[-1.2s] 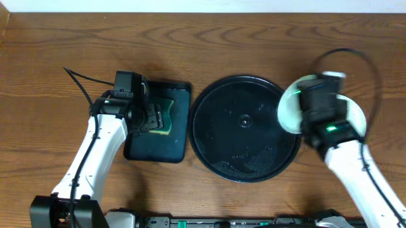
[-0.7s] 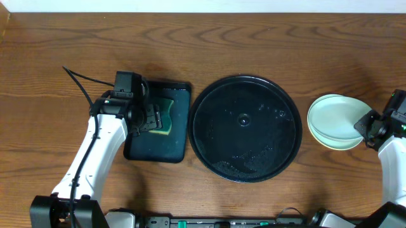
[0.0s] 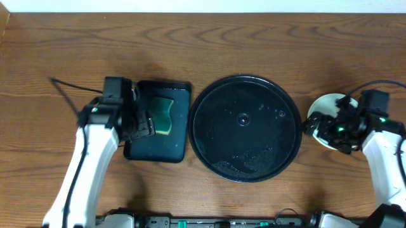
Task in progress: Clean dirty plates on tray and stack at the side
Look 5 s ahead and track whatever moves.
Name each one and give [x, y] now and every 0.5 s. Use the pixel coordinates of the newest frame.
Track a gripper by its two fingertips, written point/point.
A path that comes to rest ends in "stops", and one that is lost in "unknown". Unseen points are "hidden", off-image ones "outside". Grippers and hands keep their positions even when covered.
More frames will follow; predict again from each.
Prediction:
robot's left gripper: [126, 130]/[150, 128] [115, 143]/[142, 141] [110, 148]/[138, 147] [110, 148]/[138, 147] [110, 148]/[139, 147] [110, 148]/[139, 147] [110, 149]/[138, 148] [111, 138]/[138, 137] [115, 129]/[141, 129] stops
robot's right gripper: [303, 126]/[328, 139] [307, 125]/[342, 127] [309, 139]/[347, 139] [304, 140]/[343, 135] [294, 130]/[331, 123] [291, 134]/[326, 126] stops

